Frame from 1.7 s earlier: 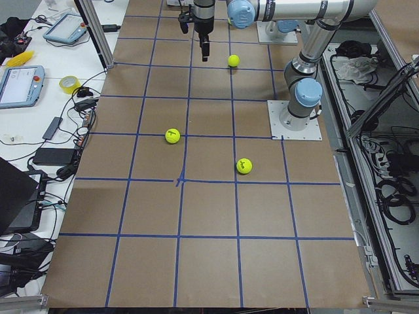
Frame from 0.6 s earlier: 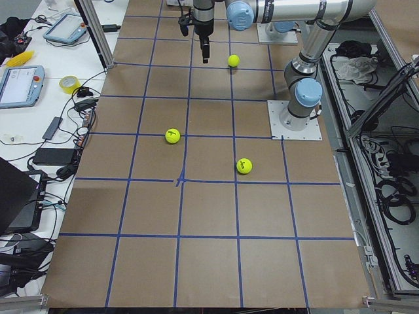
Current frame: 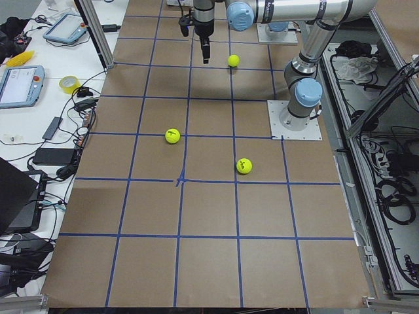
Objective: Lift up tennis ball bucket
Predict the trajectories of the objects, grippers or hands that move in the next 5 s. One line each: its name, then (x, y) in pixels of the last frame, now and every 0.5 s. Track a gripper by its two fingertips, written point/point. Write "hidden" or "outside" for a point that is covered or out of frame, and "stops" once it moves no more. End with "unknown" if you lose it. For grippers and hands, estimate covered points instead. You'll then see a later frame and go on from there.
clear tennis ball can: (179, 2) (179, 2) (179, 2) (179, 2) (179, 2) (179, 2) (179, 2) (179, 5) (178, 8) (178, 11) (178, 28)
robot's right gripper: outside outside outside outside (165, 3)/outside (168, 5)/outside (167, 4)/outside outside (166, 0)/outside (168, 19)/(160, 14) (175, 54)/(163, 50)

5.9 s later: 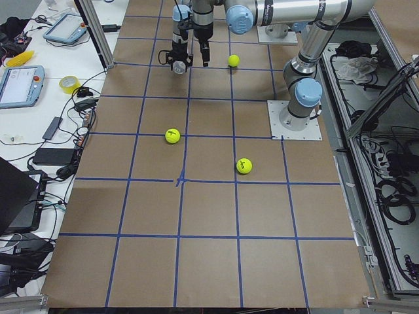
clear tennis ball can: (179, 63) (181, 67) (182, 69) (182, 69) (182, 69) (182, 69) (182, 69) (180, 68) (175, 64) (170, 62) (165, 65)
robot's left gripper: (206, 67)/(203, 54) (205, 68)/(202, 54) (203, 67)/(200, 54) (193, 68)/(190, 54) (179, 71)/(176, 54) (174, 75)/(172, 58) (178, 79)/(175, 63) (182, 77)/(180, 61) (181, 73)/(179, 61) (163, 55)/(163, 54) (147, 45)/(147, 44)
robot's right gripper: (186, 72)/(173, 70) (188, 77)/(174, 75) (181, 63)/(166, 59) (178, 25)/(164, 20) outside outside outside outside outside outside outside

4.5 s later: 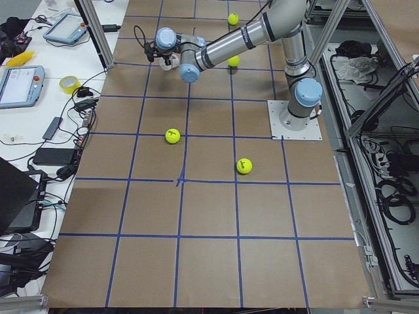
clear tennis ball can: (170, 61) (166, 65) (161, 68) stops
robot's left gripper: (165, 57)/(164, 55) (148, 45)/(147, 44) (155, 55)/(155, 55) (158, 55)/(158, 55) (157, 58)/(158, 57) (161, 55)/(161, 54) (162, 55)/(163, 54) (163, 50)/(168, 44) (168, 38)/(172, 27) (175, 55)/(175, 42) (186, 68)/(184, 54)

